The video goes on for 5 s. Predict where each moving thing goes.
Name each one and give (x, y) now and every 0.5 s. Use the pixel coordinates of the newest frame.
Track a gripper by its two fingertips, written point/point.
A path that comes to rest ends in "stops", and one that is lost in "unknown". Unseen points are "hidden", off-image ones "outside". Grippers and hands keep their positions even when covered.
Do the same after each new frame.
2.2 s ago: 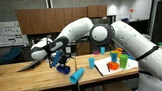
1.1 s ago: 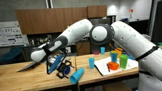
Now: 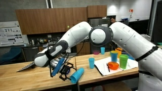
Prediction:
stack of light blue cups: (76, 76) (76, 76) (77, 76) (78, 75) (78, 74) (76, 71) (76, 69) (76, 66) (79, 63) (82, 60) (84, 60)
light blue cup: (79, 72) (79, 72) (80, 72) (82, 71) (82, 71) (80, 70) (81, 69) (81, 67) (86, 67) (91, 66) (92, 70)
gripper: (76, 70)/(71, 79) (78, 72)/(74, 81) (80, 72)/(76, 80) (80, 72)/(78, 76) (80, 71)/(78, 75) (77, 69)/(76, 71) (76, 65)/(76, 66) (77, 63)/(77, 64) (81, 59)/(81, 60) (84, 57)/(83, 57) (85, 57)/(84, 58)

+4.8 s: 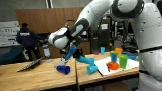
stack of light blue cups: (83, 60) (85, 60) (84, 58) (83, 57) (84, 58) (84, 59) (81, 58) (79, 57) (80, 57) (83, 56) (87, 55)
gripper: (84, 57)/(84, 57) (86, 57)/(85, 58) (86, 55)/(86, 56) (84, 54)/(84, 54) (87, 56)/(86, 56) (87, 57)/(86, 57) (84, 56)/(83, 57) (81, 55)/(81, 56) (83, 55)/(82, 55) (85, 55)/(84, 55) (90, 54)/(89, 54)

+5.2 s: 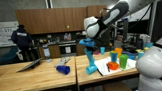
stack of light blue cups: (89, 55) (92, 54) (91, 52) (92, 55) (93, 55) (95, 54) (95, 55) (95, 55) (94, 55) (93, 54) (94, 53)
gripper: (92, 55)/(91, 55) (95, 54)/(94, 54) (95, 52)/(94, 52) (96, 56)/(95, 55) (97, 55)/(96, 55) (98, 54)/(97, 54) (98, 55)/(97, 55) (98, 56)/(97, 55) (97, 55)/(96, 54) (96, 54)/(95, 53) (97, 52)/(97, 52)

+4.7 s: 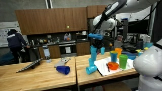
stack of light blue cups: (94, 53) (94, 52) (93, 52) (92, 53) (92, 54) (92, 59) stops
gripper: (97, 53)/(96, 52) (97, 52)/(96, 51) (96, 51)/(95, 51) (95, 52)/(94, 51) (94, 52)/(94, 52) (95, 53)/(93, 52) (95, 53)/(92, 52) (95, 52)/(89, 51) (96, 51)/(89, 51) (97, 51)/(89, 52) (94, 55)/(85, 58)

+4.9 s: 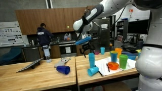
gripper: (94, 55)/(86, 58) (92, 57)/(85, 60) (91, 59)/(84, 63) (93, 58)/(86, 63) (93, 58)/(87, 63) (93, 58)/(87, 63) (95, 58)/(89, 64) (94, 58)/(89, 65) (94, 60)/(89, 67) (96, 63)/(91, 70) (94, 67)/(89, 75)

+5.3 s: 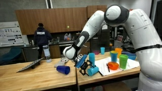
light blue cup: (93, 71) (93, 71) (93, 71) (93, 71) (93, 70) (93, 70) (89, 70) (88, 67) (91, 65) (88, 62) (82, 57)
gripper: (94, 68)/(89, 75) (93, 68)/(89, 75) (94, 67)/(89, 74) (94, 64)/(90, 71) (94, 65)/(92, 70) (93, 67)/(93, 68) (91, 66)/(90, 67) (90, 65)/(90, 66) (94, 62)/(94, 63) (91, 62)/(91, 62) (85, 56)/(84, 56)

